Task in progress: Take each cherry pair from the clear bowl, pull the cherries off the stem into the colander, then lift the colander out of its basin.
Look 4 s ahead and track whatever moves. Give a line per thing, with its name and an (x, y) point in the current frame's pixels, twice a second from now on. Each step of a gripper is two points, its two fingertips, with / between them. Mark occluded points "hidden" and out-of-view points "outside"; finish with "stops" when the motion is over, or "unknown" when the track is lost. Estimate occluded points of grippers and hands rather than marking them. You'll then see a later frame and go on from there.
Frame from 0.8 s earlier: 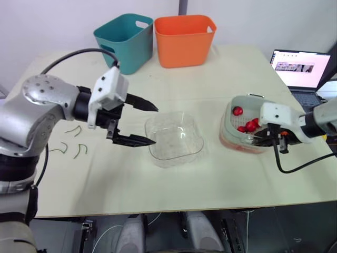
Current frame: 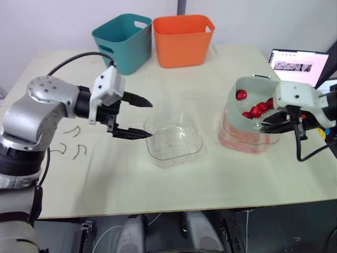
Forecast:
pale green colander with cherries: (256, 105) (254, 95) (252, 85) (220, 76) (190, 83) (187, 94) (189, 99) stops
left gripper: (153, 106)/(153, 135) (146, 96)/(149, 123) (139, 86)/(145, 111) (130, 83)/(137, 107) (124, 85)/(133, 108) (122, 90)/(132, 112) (119, 92)/(129, 114) (100, 105)/(111, 124) (84, 116)/(96, 132)
right gripper: (260, 124)/(259, 130) (257, 114)/(256, 121) (254, 104)/(252, 111) (222, 95)/(220, 101) (192, 98)/(190, 104) (189, 106)/(189, 112) (197, 105)/(197, 118) (230, 100)/(225, 116) (257, 96)/(248, 115)

